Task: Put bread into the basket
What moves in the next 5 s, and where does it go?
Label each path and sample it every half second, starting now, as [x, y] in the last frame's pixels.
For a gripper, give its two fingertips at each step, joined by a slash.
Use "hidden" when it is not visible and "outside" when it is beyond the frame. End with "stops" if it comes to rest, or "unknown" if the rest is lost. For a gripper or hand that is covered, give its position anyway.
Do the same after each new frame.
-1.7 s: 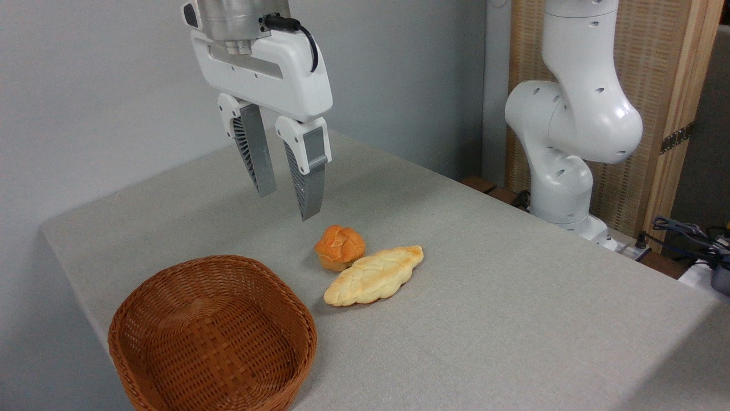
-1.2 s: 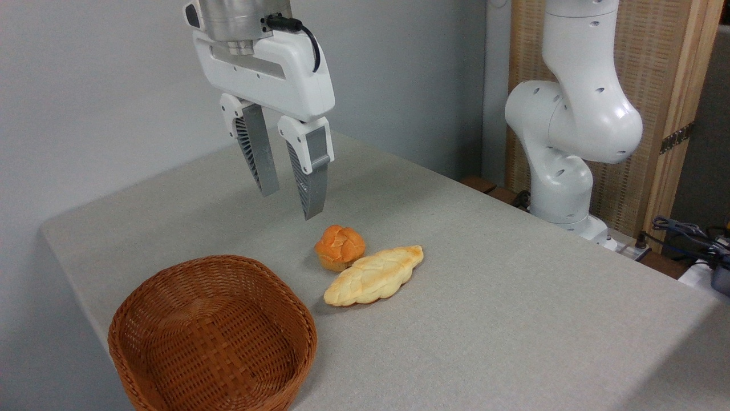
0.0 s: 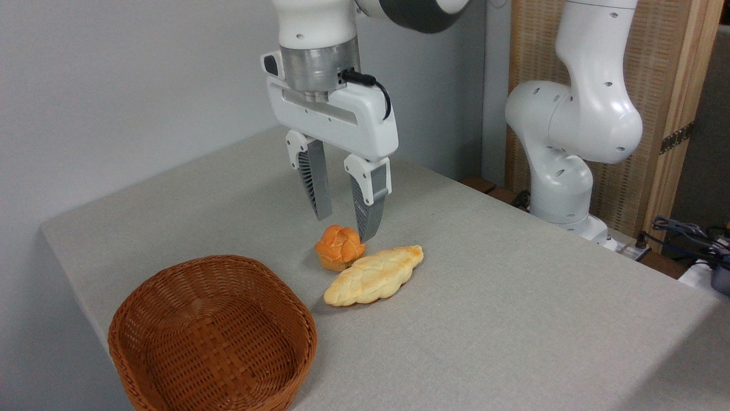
long braided bread: [374, 276] [374, 276] [374, 276] [374, 276] [374, 276] [368, 279] [363, 280] [362, 281] [363, 282] [355, 276] [331, 257]
white gripper with gray fingers: [325, 217]/[368, 240] [337, 233]/[379, 257] [352, 241]/[391, 264] [368, 247]/[403, 269] [383, 253]/[415, 274] [369, 259]/[399, 284] [363, 264]/[390, 291] [361, 267]/[386, 293] [363, 270]/[382, 290] [354, 263]/[371, 281] [330, 243]/[350, 260]

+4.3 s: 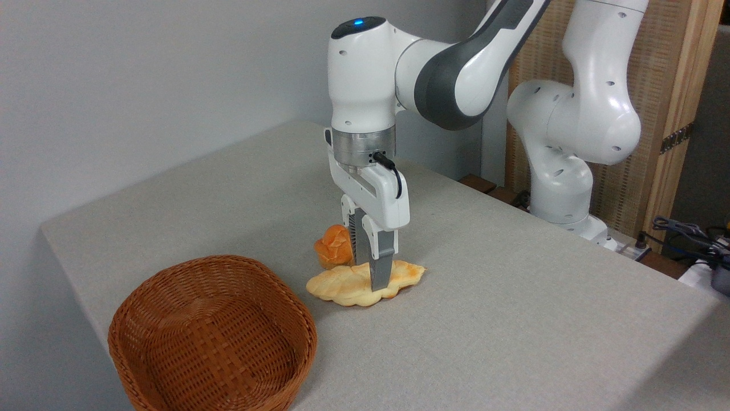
long braided bread: [364, 283] [341, 264] [317, 246] [289, 230] [241, 230] [200, 230] [191, 231] [181, 233] [214, 305] [225, 326] [226, 326]
white gripper with gray fingers: [364, 272]/[380, 289] [340, 251]/[359, 268] [316, 230]/[337, 247] [287, 213]/[312, 230] [238, 212]/[268, 230] [197, 211]/[231, 230] [186, 212]/[225, 235] [175, 213]/[218, 240] [170, 209]/[223, 244] [164, 204]/[217, 240] [183, 204]/[236, 236]

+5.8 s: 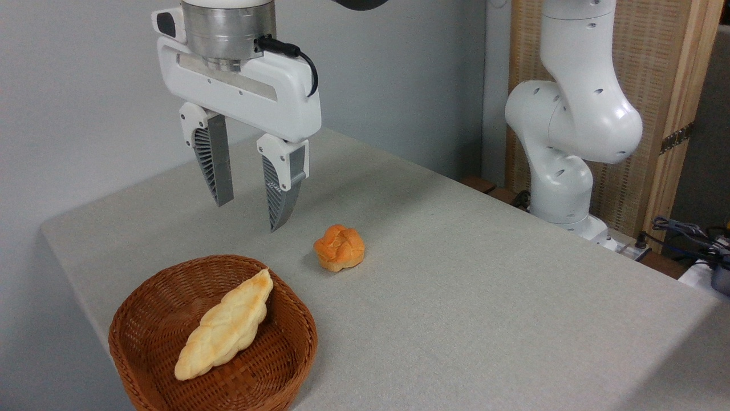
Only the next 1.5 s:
white gripper with gray fingers: [225, 204]/[278, 229] [243, 203]/[292, 229] [262, 202]/[306, 229] [269, 201]/[312, 228]

